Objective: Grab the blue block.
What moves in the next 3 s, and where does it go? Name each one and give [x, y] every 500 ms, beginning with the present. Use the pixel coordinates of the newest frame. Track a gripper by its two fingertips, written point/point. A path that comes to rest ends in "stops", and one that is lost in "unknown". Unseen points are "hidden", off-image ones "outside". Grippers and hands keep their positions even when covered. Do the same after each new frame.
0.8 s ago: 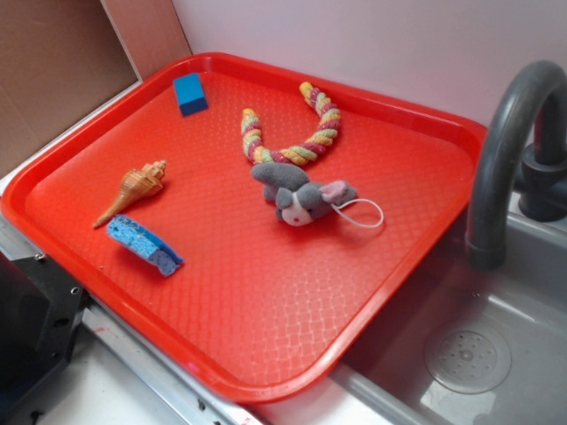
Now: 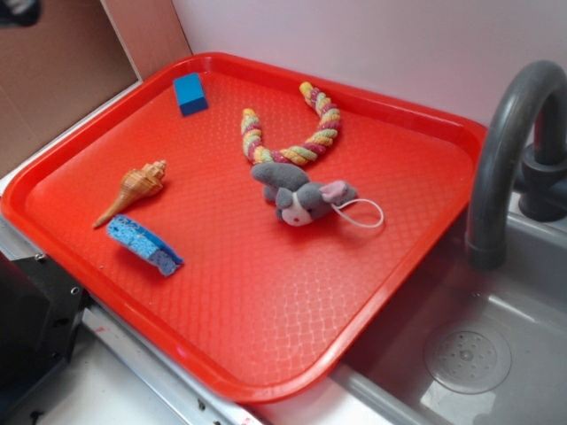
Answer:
blue block: [190, 94] [190, 94] [190, 94] [190, 94] [191, 91] [189, 89] [176, 93]
robot's right gripper: outside/[25, 30] [40, 51]/[113, 30] [101, 73]/[159, 47] [134, 91]/[183, 64] [155, 108]/[202, 83] [162, 114]/[206, 90] [172, 114]/[196, 102]

